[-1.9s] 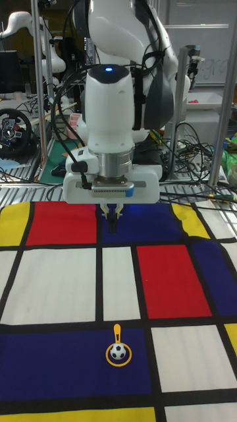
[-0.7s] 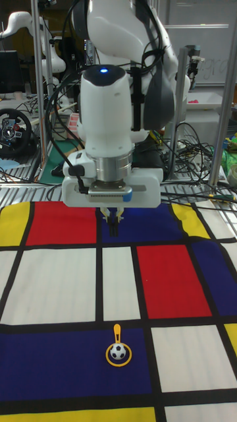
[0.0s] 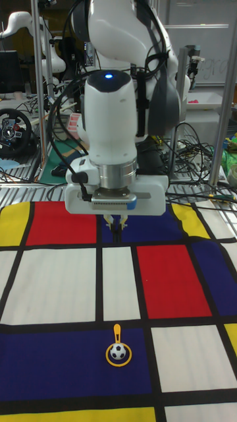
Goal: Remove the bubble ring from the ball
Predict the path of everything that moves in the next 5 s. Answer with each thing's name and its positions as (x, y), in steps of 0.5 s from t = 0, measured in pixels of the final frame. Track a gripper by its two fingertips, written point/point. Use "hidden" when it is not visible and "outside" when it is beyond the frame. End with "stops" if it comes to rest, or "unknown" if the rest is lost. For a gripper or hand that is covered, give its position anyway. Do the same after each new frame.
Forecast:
robot gripper: (115, 244)/(119, 244) (115, 246)/(120, 246) (116, 248)/(121, 249) (115, 250)/(119, 251) (114, 252)/(118, 253) (115, 258)/(119, 258) (118, 268)/(123, 269) (120, 278)/(124, 279) (119, 288)/(124, 289) (119, 298)/(123, 298) (118, 305)/(123, 305)

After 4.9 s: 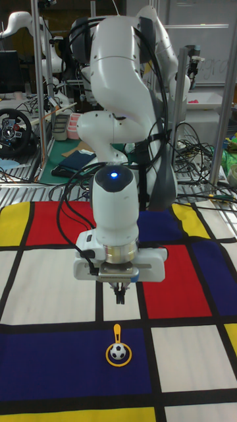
robot gripper: (118, 303)/(123, 304) (119, 312)/(123, 312) (118, 317)/(123, 318) (116, 323)/(121, 323) (115, 328)/(120, 328) (114, 332)/(118, 333) (112, 333)/(121, 333) (110, 333)/(123, 334) (104, 333)/(129, 334) (97, 332)/(136, 334) (97, 333)/(136, 335)

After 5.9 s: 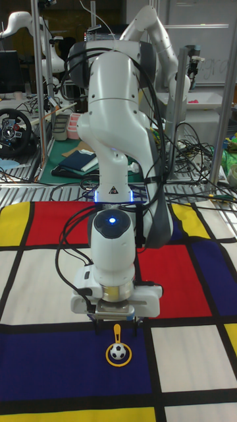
yellow bubble ring: (118, 347) (118, 347) (118, 347) (118, 347) (116, 346) (116, 346) (116, 346) (120, 342) (118, 334) (116, 323) (113, 313)
small soccer ball: (118, 351) (118, 351) (118, 351) (118, 351) (118, 351) (118, 351) (118, 351) (118, 351) (118, 350) (118, 348) (118, 346)
robot gripper: (97, 334)/(136, 336) (96, 334)/(135, 337) (96, 335)/(135, 337) (101, 335)/(130, 337) (107, 335)/(124, 336) (112, 336)/(120, 336) (112, 336)/(120, 336) (117, 330)/(125, 331) (115, 323)/(123, 323) (112, 313)/(120, 313) (109, 303)/(118, 304)

